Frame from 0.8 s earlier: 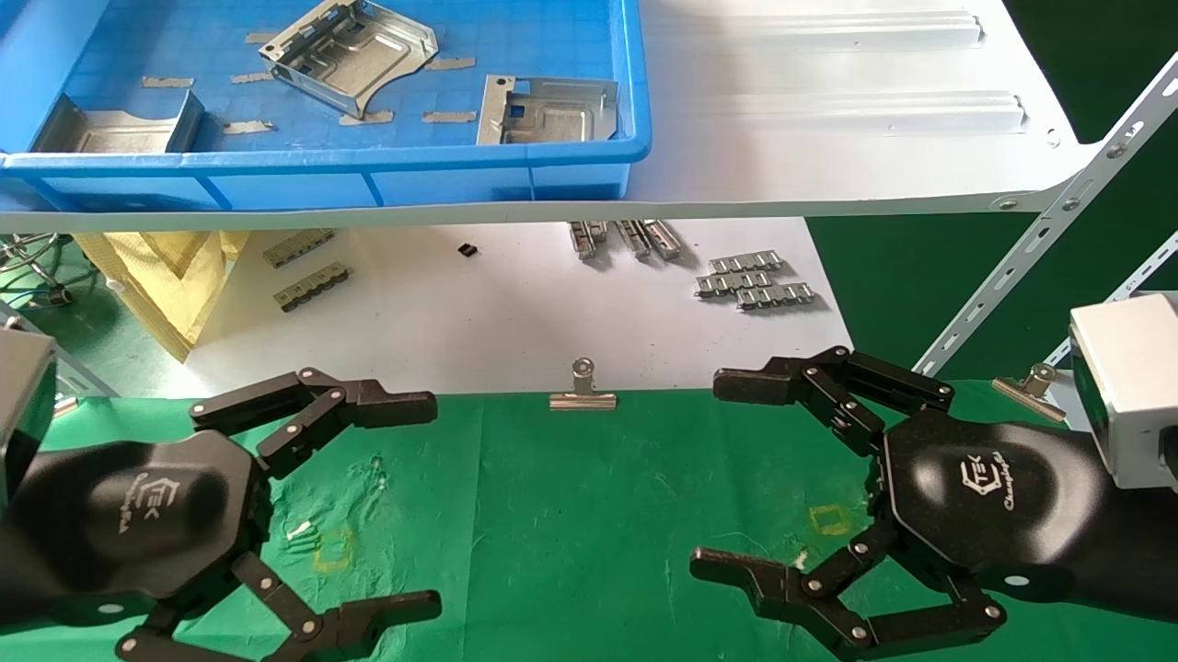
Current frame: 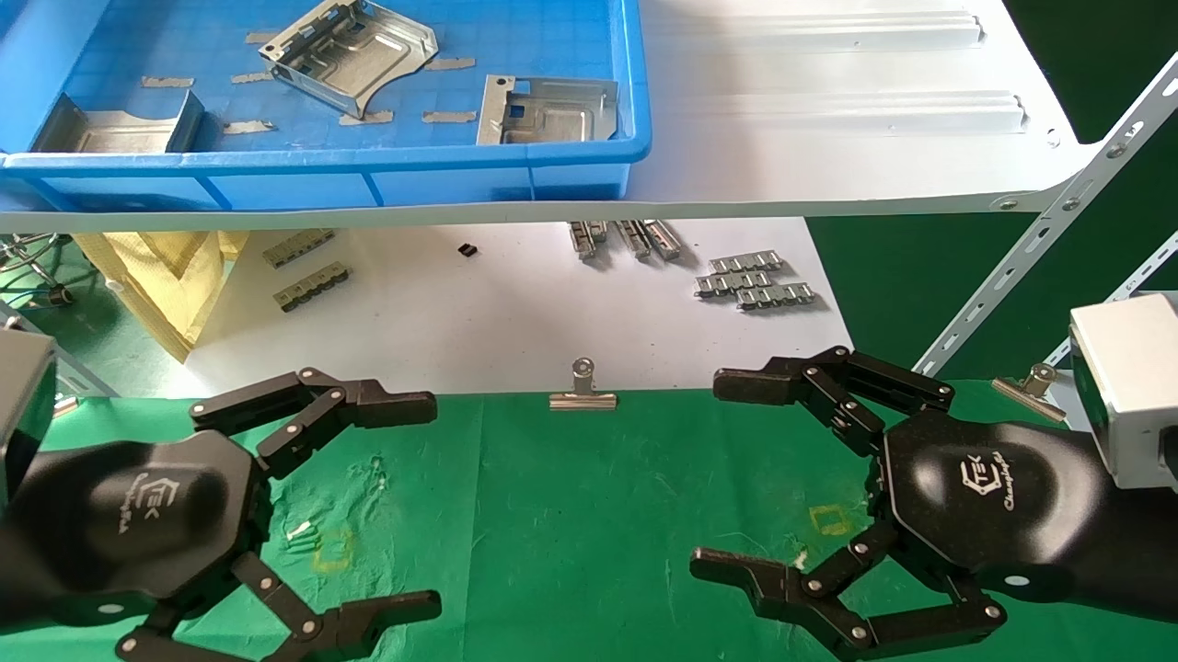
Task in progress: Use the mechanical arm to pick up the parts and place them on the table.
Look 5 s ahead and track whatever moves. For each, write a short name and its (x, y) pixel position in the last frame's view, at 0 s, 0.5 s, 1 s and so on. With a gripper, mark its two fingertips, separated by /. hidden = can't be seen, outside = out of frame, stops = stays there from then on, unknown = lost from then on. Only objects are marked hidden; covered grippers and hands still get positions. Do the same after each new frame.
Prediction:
silver metal bracket: (350, 53) (350, 53) (350, 53) (350, 53) (350, 53) (350, 53) (350, 53) (350, 53) (350, 53) (350, 29) (340, 110)
robot's left gripper: (395, 617)/(402, 453) (395, 617)/(402, 453) (395, 617)/(402, 453) (395, 617)/(402, 453) (393, 598)/(398, 437) (421, 288)/(388, 178) (378, 34)/outside (331, 56)/(268, 8) (324, 64)/(276, 29) (315, 44)/(295, 30) outside
robot's right gripper: (645, 567)/(662, 396) (644, 564)/(661, 397) (631, 539)/(646, 412) (621, 499)/(629, 441) (620, 475)/(622, 462) stops

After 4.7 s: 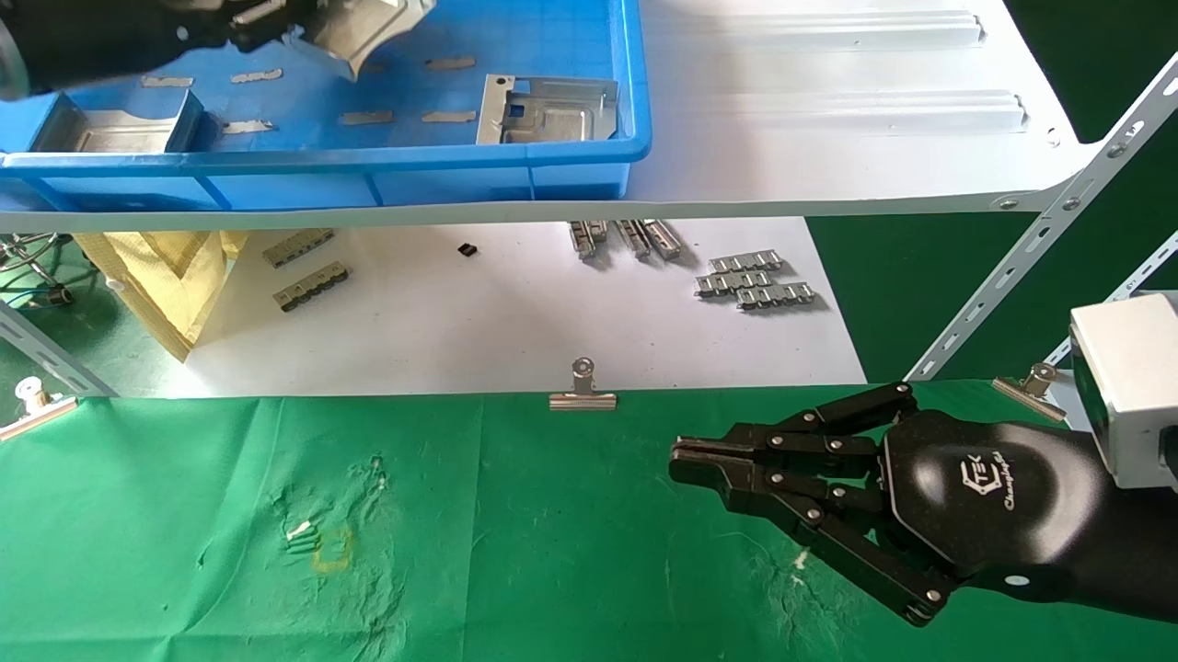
silver metal bracket: (350, 13) (333, 174) (317, 335) (300, 496) (311, 517) (322, 538) stops
robot's left gripper: (310, 16)/(297, 7) outside (310, 101)/(304, 83) (294, 398)/(294, 382) (297, 490)/(299, 476) (308, 480)/(309, 461) (322, 417)/(312, 371) (322, 422)/(303, 349) (345, 440)/(326, 349) (368, 467)/(354, 363) (384, 523)/(379, 395)
robot's right gripper: (621, 473)/(622, 464) (620, 487)/(625, 451) (626, 524)/(638, 422) (640, 558)/(657, 401) (645, 567)/(662, 396) stops

